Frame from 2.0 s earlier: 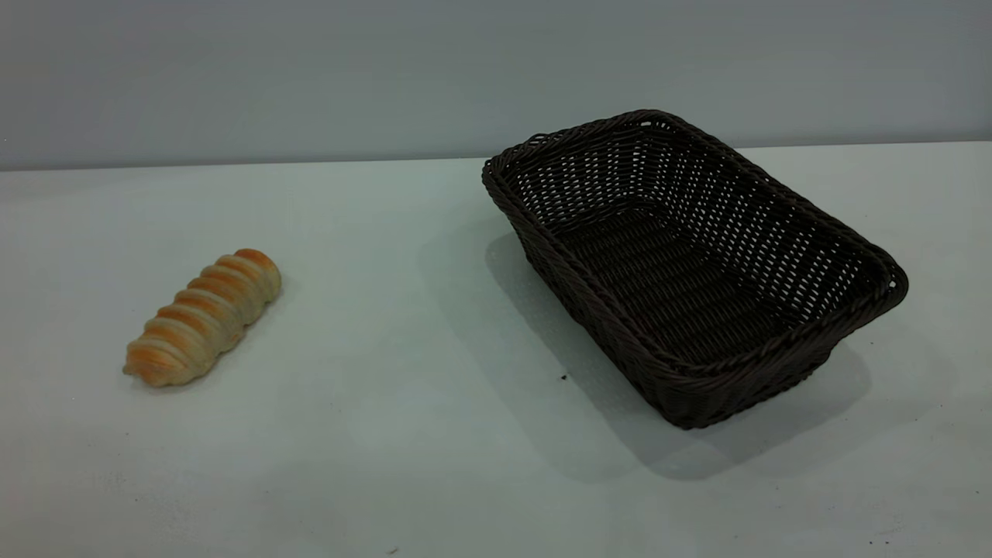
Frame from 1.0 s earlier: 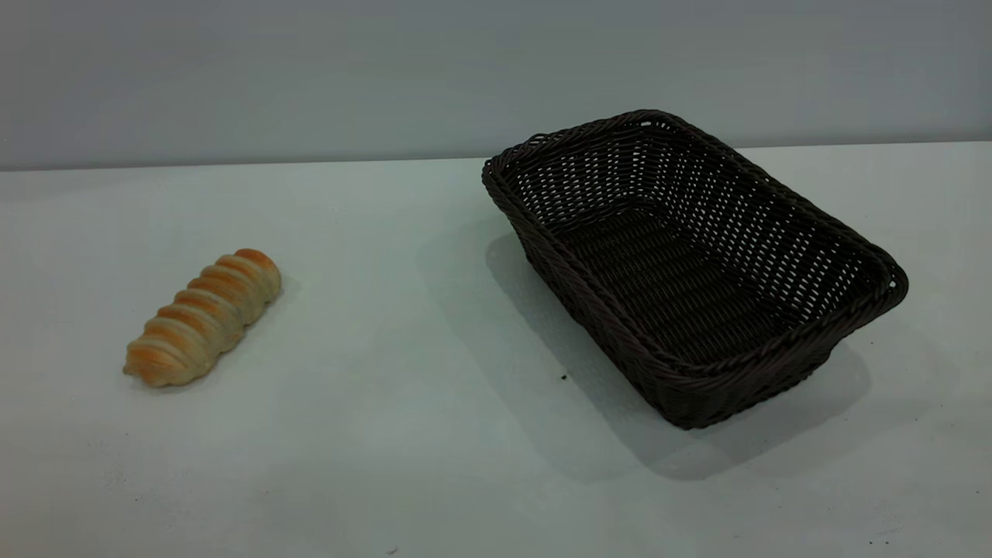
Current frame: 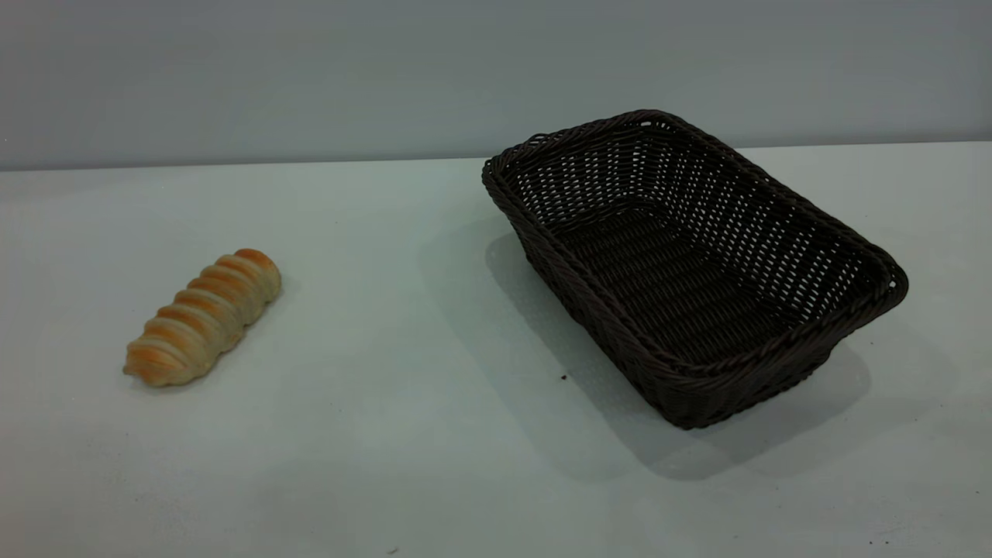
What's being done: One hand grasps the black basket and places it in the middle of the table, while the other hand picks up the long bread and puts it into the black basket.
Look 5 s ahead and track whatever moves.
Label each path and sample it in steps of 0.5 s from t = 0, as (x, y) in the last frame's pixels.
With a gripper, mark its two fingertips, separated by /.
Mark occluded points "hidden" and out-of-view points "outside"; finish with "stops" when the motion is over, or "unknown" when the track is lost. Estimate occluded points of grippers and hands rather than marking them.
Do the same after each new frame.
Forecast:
robot's right gripper: outside outside outside outside outside outside outside (953, 205)/outside (886, 281)/(954, 326) (857, 291)/(919, 334) (826, 320)/(884, 362)

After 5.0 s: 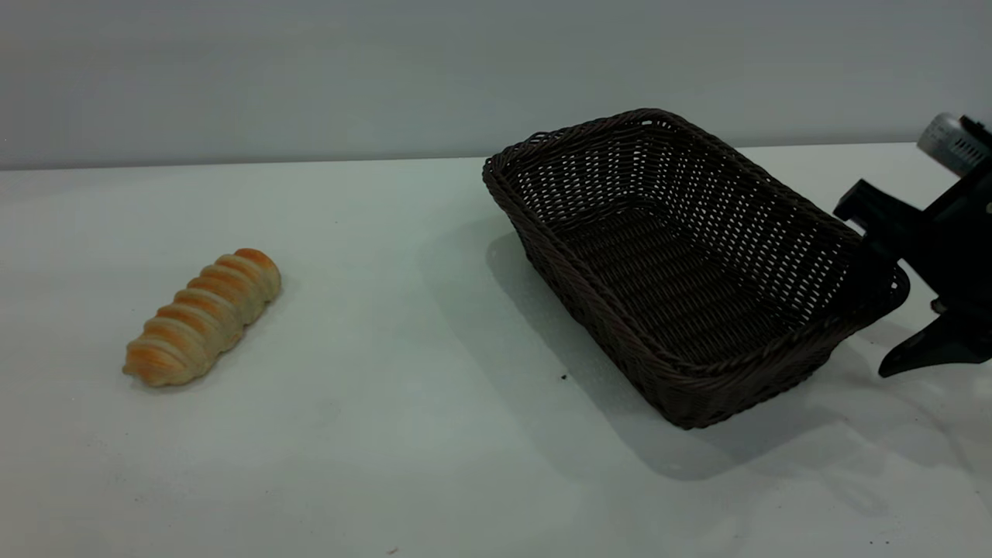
black wicker basket: (693, 268) (670, 284) (604, 303) (503, 325) (484, 332) stops
robot's left gripper: outside outside outside outside outside outside outside outside outside (28, 213)/(106, 218) (144, 248)/(198, 264)
robot's right gripper: (826, 320)/(884, 362) (829, 329)/(846, 344) (816, 326)/(833, 334) (686, 285)/(701, 289) (652, 282)/(668, 285) (660, 269)/(708, 276) (745, 150)/(801, 159) (924, 56)/outside outside outside outside

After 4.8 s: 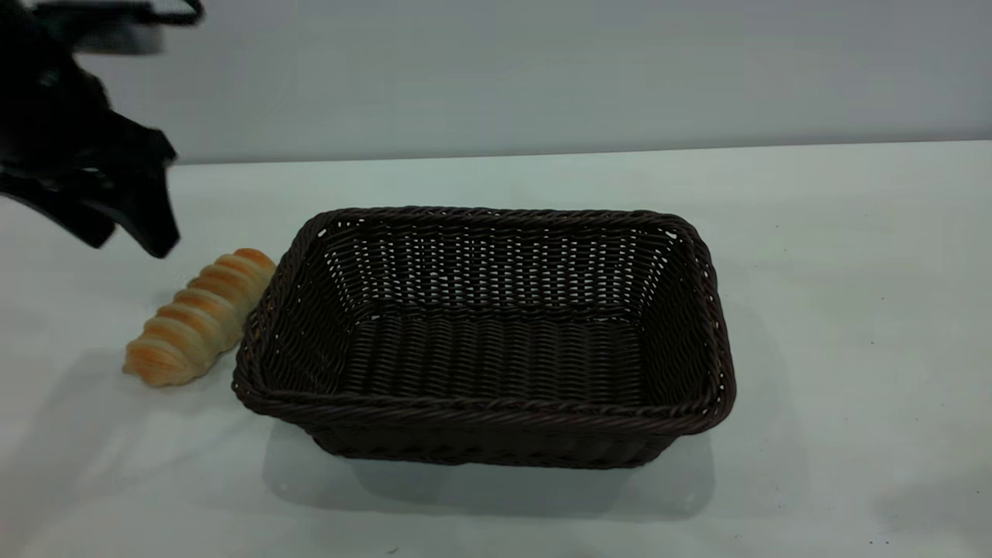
long ridged bread: (203, 318) (203, 318) (197, 317) (164, 179) (281, 143) (364, 191) (411, 250) (420, 309) (428, 360) stops
robot's left gripper: (102, 231)/(166, 241) (167, 285)/(217, 303) (176, 325)/(208, 339) (134, 182)/(144, 184) (262, 143)/(270, 145) (391, 185)/(399, 186) (385, 231)/(413, 236) (399, 168)/(445, 168) (268, 63)/(323, 75) outside/(144, 13) outside

